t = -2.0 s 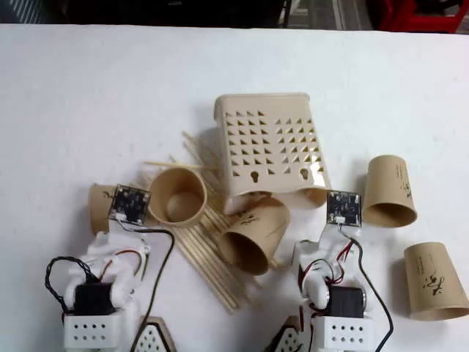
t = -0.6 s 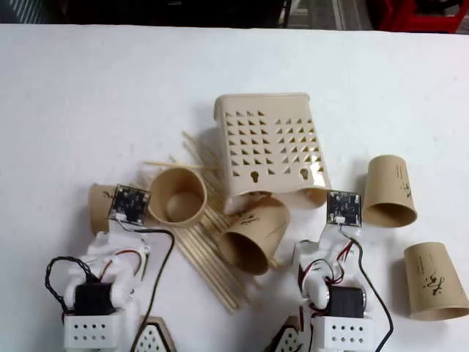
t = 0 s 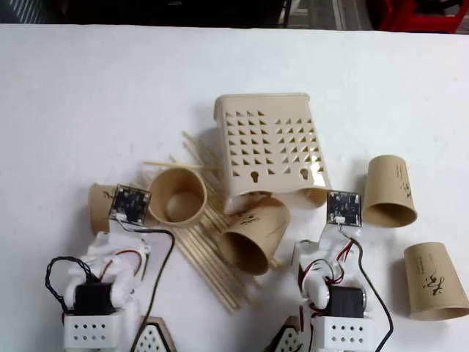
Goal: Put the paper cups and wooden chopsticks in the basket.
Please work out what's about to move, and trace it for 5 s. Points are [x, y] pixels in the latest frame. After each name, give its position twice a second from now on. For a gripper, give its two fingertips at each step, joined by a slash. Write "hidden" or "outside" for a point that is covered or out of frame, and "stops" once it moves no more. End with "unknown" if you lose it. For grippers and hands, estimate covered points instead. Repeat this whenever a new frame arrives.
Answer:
beige plastic basket: [270, 151] [270, 151] [270, 151] [270, 151] [270, 151] [270, 140] [274, 124] [282, 110] [306, 105] [320, 103] [320, 97]
brown paper cup: [254, 236] [254, 236] [254, 236] [254, 236] [254, 236] [260, 239] [281, 253] [328, 271] [343, 274] [337, 271] [334, 270]
right gripper: [322, 242]/[331, 242] [316, 237]/[328, 235] [319, 218]/[340, 205] [312, 201]/[336, 178] [306, 189]/[322, 162] [297, 171]/[305, 157] [299, 132]/[306, 123] [306, 109]/[314, 101] [324, 92]/[332, 87] [324, 87]/[335, 80] [308, 88]/[323, 77]

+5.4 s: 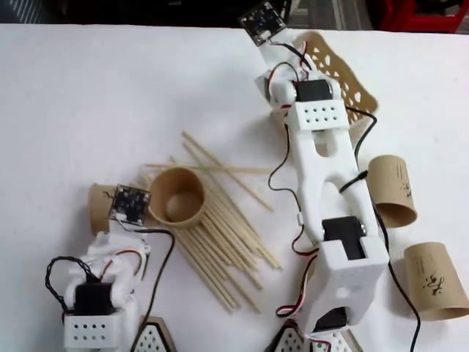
beige plastic basket: [320, 92] [309, 99] [298, 106] [293, 109] stops
brown paper cup: [389, 191] [389, 191] [389, 191] [389, 191] [390, 191] [394, 190] [397, 190] [396, 174] [387, 138] [378, 101] [345, 65]
right gripper: [295, 89]/[314, 76] [291, 90]/[312, 74] [286, 91]/[311, 72] [319, 135]/[348, 116] [368, 194]/[399, 177] [378, 198]/[407, 179] [387, 201]/[414, 182] [392, 187]/[417, 170] [391, 145]/[411, 135] [390, 104]/[406, 101] [366, 63]/[379, 65]

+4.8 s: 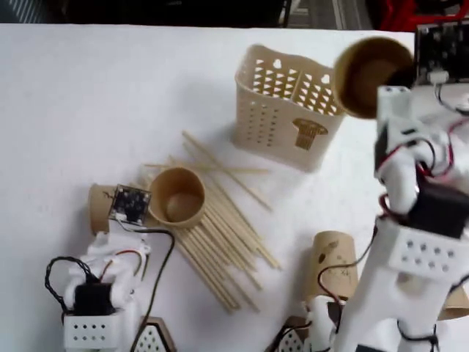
brown paper cup: [372, 78] [334, 67] [323, 86] [320, 98] stops
brown paper cup: [435, 282] [435, 282] [435, 282] [435, 282] [435, 282] hidden hidden hidden [442, 291] hidden hidden
right gripper: [390, 79]/[402, 81] [354, 67]/[366, 69] [345, 76]/[366, 76] [371, 93]/[400, 96] [406, 149]/[433, 159] [420, 234]/[442, 251] [422, 274]/[440, 291] [423, 282]/[438, 295] [425, 289]/[436, 298] [422, 274]/[431, 279] [418, 216]/[427, 218]

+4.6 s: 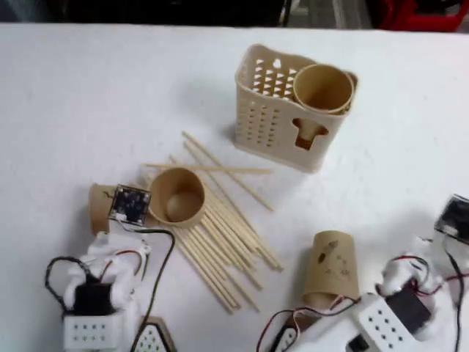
brown paper cup: hidden hidden [424, 119] [377, 76] [353, 65] [341, 75] [322, 92] stops
brown paper cup: [178, 197] [178, 197] [178, 197] [178, 197] [178, 197] [178, 197] [178, 197] [178, 197] [178, 197] [180, 192] [192, 166]
right gripper: [421, 270]/[430, 274] [417, 203]/[426, 204] [403, 139]/[413, 136] [359, 92]/[368, 86] [337, 80]/[346, 75] [329, 85]/[341, 78] [314, 101]/[339, 87] [259, 147]/[283, 129] [202, 182]/[223, 163] [198, 187]/[219, 170] [211, 160]/[229, 146]

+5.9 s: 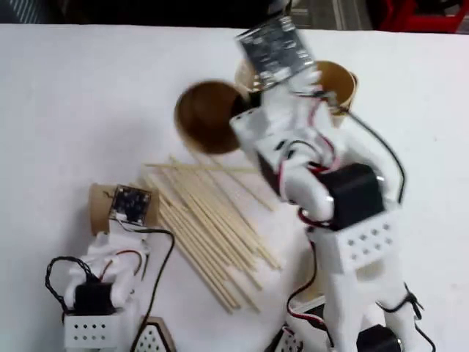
brown paper cup: [213, 118] [254, 99] [295, 80] [321, 76] [322, 87] stops
brown paper cup: [123, 210] [123, 210] [123, 210] [123, 210] [123, 210] [123, 211] [124, 222] [131, 257] [133, 265] [135, 264] [150, 263]
left gripper: [132, 243]/[123, 241] [132, 243]/[123, 241] [132, 243]/[123, 241] [132, 243]/[123, 241] [132, 243]/[123, 241] [123, 234]/[107, 224] [103, 222]/[64, 191] [68, 224]/[19, 189] [65, 243]/[27, 208] [91, 262]/[62, 228] [125, 263]/[111, 236]
right gripper: [236, 110]/[246, 104] [277, 95]/[287, 92] [317, 81]/[328, 80] [341, 79]/[359, 79] [340, 108]/[367, 106] [337, 150]/[364, 145] [332, 177]/[359, 172] [328, 186]/[355, 180] [326, 192]/[352, 186] stops

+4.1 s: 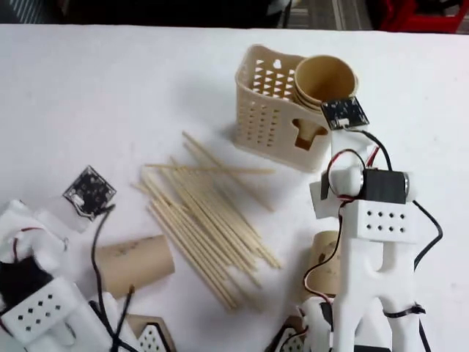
brown paper cup: [133, 265] [136, 264] [153, 263] [164, 245] [175, 228] [193, 203] [237, 146] [287, 97] [323, 78] [334, 78] [335, 76]
left gripper: [66, 248]/[31, 213] [97, 265]/[70, 232] [132, 263]/[121, 238] [144, 243]/[135, 223] [157, 223]/[149, 209] [175, 196]/[168, 187] [216, 140]/[209, 131] [265, 92]/[257, 83] [306, 72]/[298, 64] [317, 71]/[310, 63] [320, 73]/[313, 65]
right gripper: [325, 193]/[352, 187] [325, 192]/[352, 186] [325, 192]/[352, 186] [328, 193]/[355, 188] [332, 194]/[358, 190] [336, 195]/[363, 192] [347, 193]/[373, 194] [354, 192]/[380, 195] stops

